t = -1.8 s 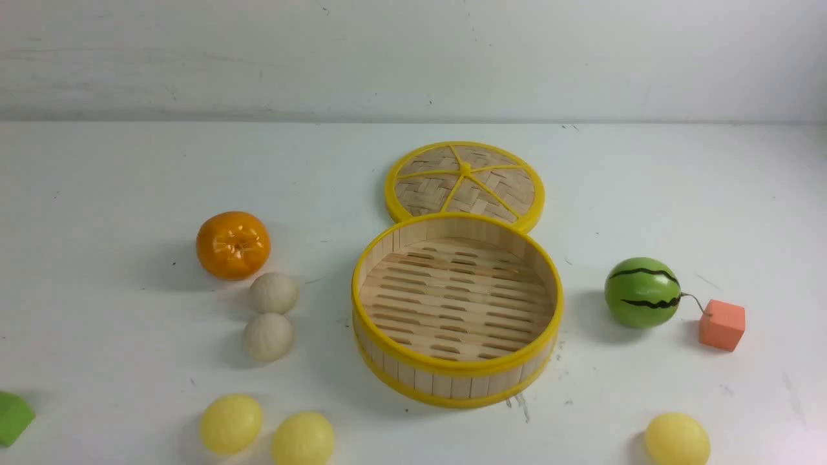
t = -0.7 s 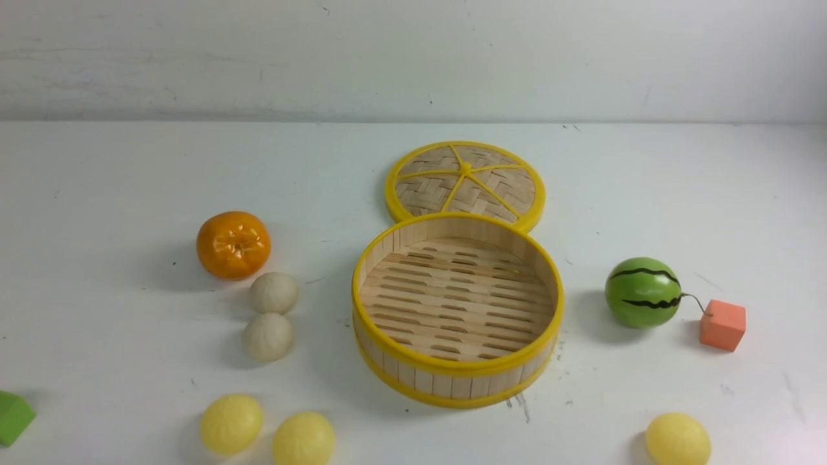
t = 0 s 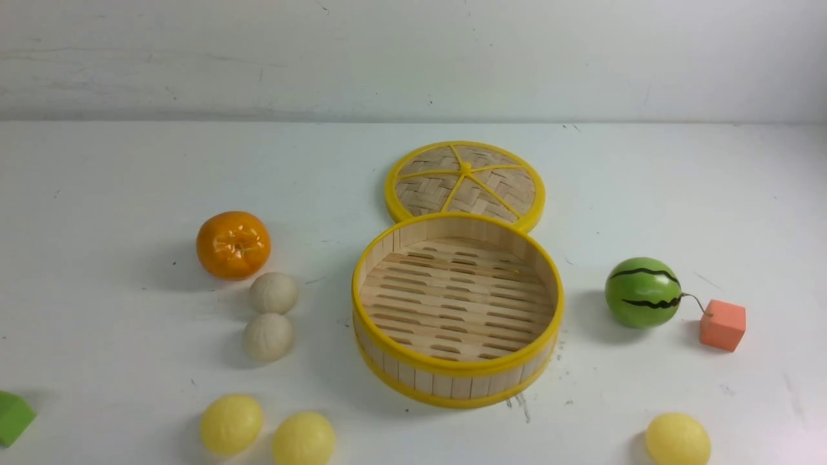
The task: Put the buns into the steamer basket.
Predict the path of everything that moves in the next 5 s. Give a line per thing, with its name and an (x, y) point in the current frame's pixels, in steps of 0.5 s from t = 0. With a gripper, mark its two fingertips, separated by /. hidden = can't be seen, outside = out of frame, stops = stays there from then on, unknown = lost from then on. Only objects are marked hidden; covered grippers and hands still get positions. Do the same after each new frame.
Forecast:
yellow bun: (231, 424) (231, 424) (231, 424) (231, 424) (231, 424) (231, 426) (252, 399) (325, 322) (389, 280) stops
robot's left gripper: outside outside (189, 451)/(189, 451) (210, 436)/(210, 436) (206, 404)/(234, 408) (219, 411)/(245, 415) (230, 423)/(230, 423) (362, 271)/(362, 271) (389, 274)/(399, 278) (344, 196)/(371, 204) (263, 340)/(264, 340)

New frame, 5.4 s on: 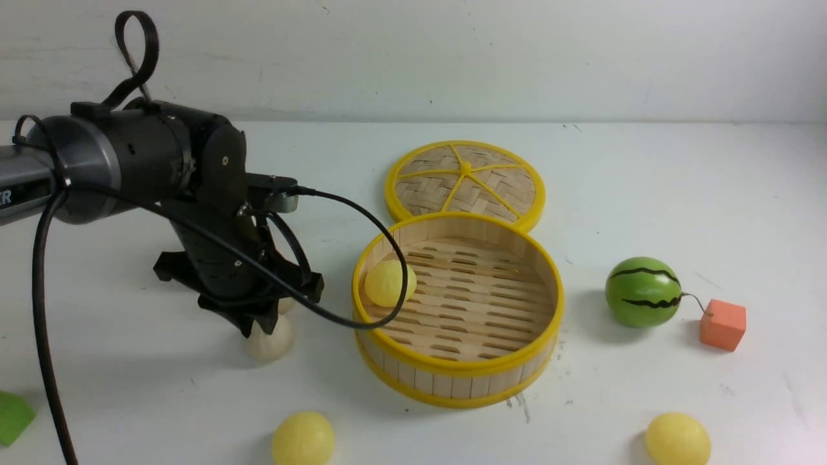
white bun: (269, 337) (269, 337) (269, 337) (269, 336) (270, 335) (283, 312) (380, 316) (437, 334) stops
robot's left gripper: (252, 322)/(272, 326) (252, 318)/(276, 322) (253, 308)/(278, 311) (255, 318)/(279, 322) (259, 319)/(283, 324) (267, 324)/(267, 324) (434, 306)/(434, 306) (425, 307)/(450, 323) (272, 257)/(292, 261) (253, 274)/(279, 280) (262, 265)/(287, 270)

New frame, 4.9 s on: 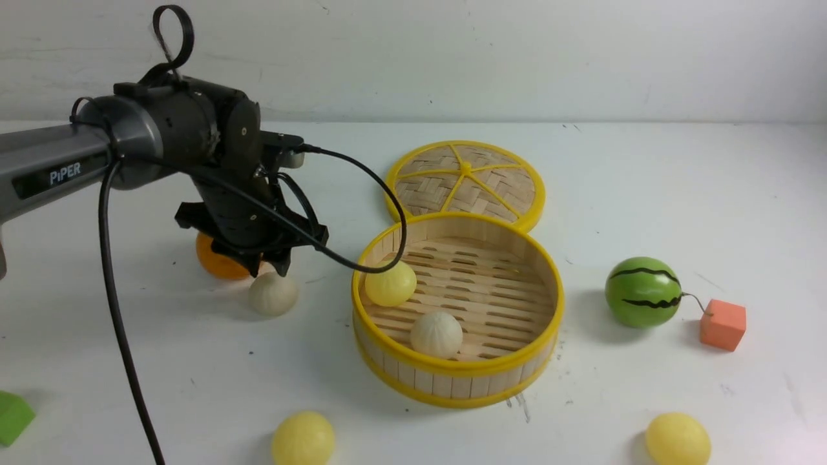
white bun: (274, 293) (275, 293) (272, 287) (401, 241) (433, 251) stops
yellow bun: (304, 442) (304, 442) (304, 442) (304, 442) (304, 442) (304, 442) (304, 442) (304, 442) (304, 442) (305, 444) (342, 371)
robot's left gripper: (260, 264)/(286, 269) (264, 278)/(289, 283) (273, 284)/(273, 284) (414, 195)/(414, 195) (428, 242)/(443, 248) (373, 162)/(396, 167) (289, 412)/(289, 412) (293, 409)/(320, 418) (287, 413)/(313, 422) (299, 425)/(324, 434) (303, 395)/(303, 395)

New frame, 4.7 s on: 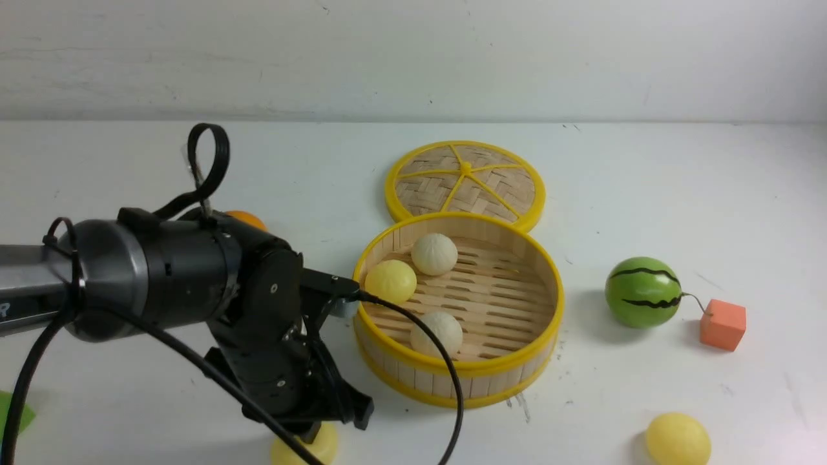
yellow bun: (305, 446) (367, 322) (468, 291) (456, 292) stops
robot's left gripper: (300, 430)/(314, 435) (375, 300)/(375, 300) (476, 275)/(477, 275) (449, 271)/(470, 282) (423, 165)/(425, 166) (222, 352)/(222, 352) outside outside outside stops
robot's right gripper: outside outside outside outside outside outside outside outside (733, 440)/(759, 436) (656, 406)/(686, 405) (669, 414)/(696, 412)

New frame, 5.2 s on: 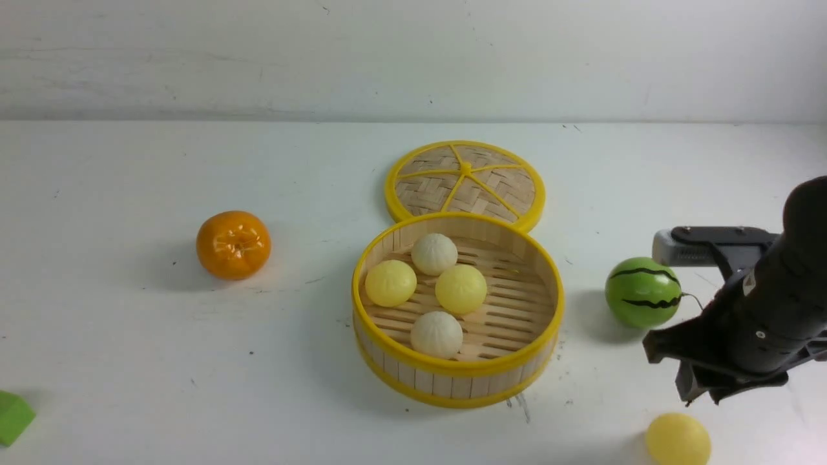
yellow bun: (677, 442) (678, 442) (676, 442) (677, 440) (649, 369) (550, 293) (500, 315) stops
robot's right gripper: (679, 393)/(707, 392) (686, 418)/(715, 417) (668, 430)/(695, 429) (676, 438)/(689, 438) (694, 363)/(695, 363) (543, 274)/(545, 274) (505, 314)/(512, 314) (559, 274)/(601, 270) (801, 328)/(801, 328) outside outside

